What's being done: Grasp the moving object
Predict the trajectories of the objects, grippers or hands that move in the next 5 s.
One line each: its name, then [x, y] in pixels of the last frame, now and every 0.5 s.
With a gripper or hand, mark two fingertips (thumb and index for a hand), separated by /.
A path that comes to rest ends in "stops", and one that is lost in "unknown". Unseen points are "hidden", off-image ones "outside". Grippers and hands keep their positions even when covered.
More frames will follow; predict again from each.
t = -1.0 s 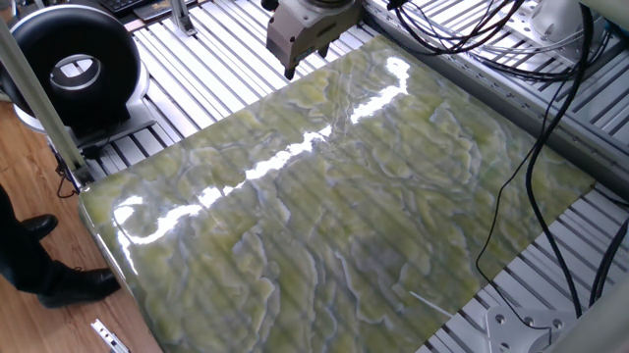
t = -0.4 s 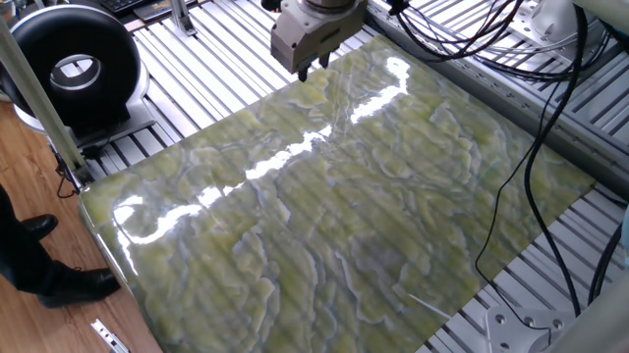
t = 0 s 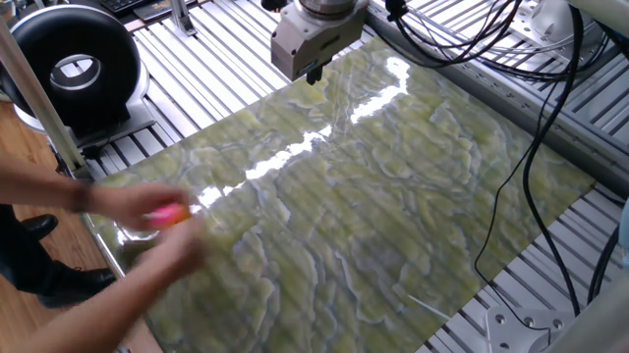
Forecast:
yellow toy octopus with pink star: [170, 216] [213, 213] [224, 214] [226, 214] [227, 212] [229, 209] [230, 208] [231, 206] [231, 204] stops
hand on the left: [163, 227]/[188, 199] [202, 225]/[232, 201] [149, 202]/[176, 166] outside outside outside outside outside outside outside outside
hand on the right: [181, 223]/[196, 216] [223, 218]/[245, 210] outside outside outside outside outside outside outside outside outside
gripper: [311, 80]/[314, 79] [306, 88]/[316, 82] [305, 98]/[314, 92] [306, 109]/[324, 97] [294, 120]/[320, 102] [257, 152]/[286, 138] [263, 154]/[290, 136] [234, 161]/[265, 147] [190, 178]/[235, 162] [195, 189]/[239, 169] [211, 198]/[243, 182]

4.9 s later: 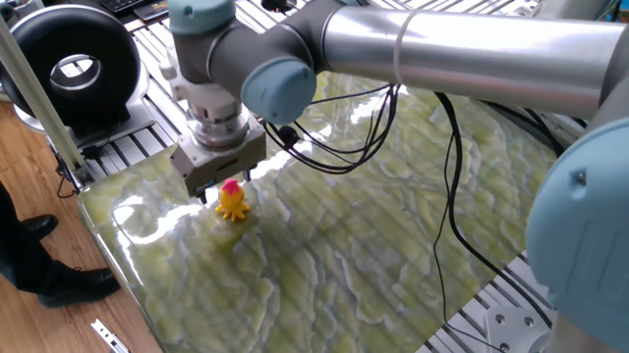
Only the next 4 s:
yellow toy octopus with pink star: [232, 200] [233, 200] [233, 198] [231, 196] [231, 168] [272, 124] [301, 114] [298, 112] [289, 110]
gripper: [208, 195]/[240, 179] [213, 202]/[245, 185] [221, 201]/[242, 190] [231, 196]/[234, 194] [228, 175]/[231, 173] [260, 126]/[263, 124] [301, 115]/[304, 113] [295, 113]/[298, 111] [285, 110]/[288, 108]

